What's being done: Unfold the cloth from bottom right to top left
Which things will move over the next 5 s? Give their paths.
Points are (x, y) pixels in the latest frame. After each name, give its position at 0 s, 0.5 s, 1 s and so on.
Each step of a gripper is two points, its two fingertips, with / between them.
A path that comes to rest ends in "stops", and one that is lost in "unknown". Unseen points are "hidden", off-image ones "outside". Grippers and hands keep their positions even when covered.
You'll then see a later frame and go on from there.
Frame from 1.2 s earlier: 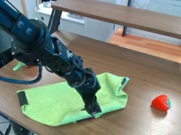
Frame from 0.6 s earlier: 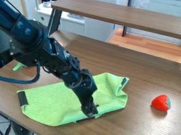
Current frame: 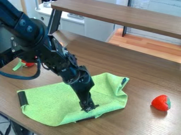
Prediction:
green cloth with black taped corners: (73, 100) (73, 101) (74, 101) (74, 102) (74, 102) (74, 102) (74, 102) (74, 100) (74, 98) (74, 93) (74, 88)
black robot gripper: (89, 111)/(91, 108) (89, 113)/(92, 109) (93, 117)/(94, 113) (94, 121)/(95, 115) (93, 124)/(95, 116) (93, 123)/(94, 117) (89, 111)/(90, 106) (86, 93)/(87, 89) (83, 78)/(83, 76) (77, 66)/(77, 64) (74, 56)/(75, 54)

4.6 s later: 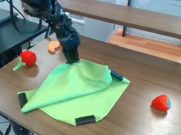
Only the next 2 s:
green cloth with black taped corners: (74, 92) (75, 86) (75, 85) (75, 83) (75, 82)
black robot gripper: (76, 63)/(76, 61) (74, 54)/(75, 52) (73, 49)/(74, 47) (74, 44)/(74, 42) (74, 41)/(75, 39)

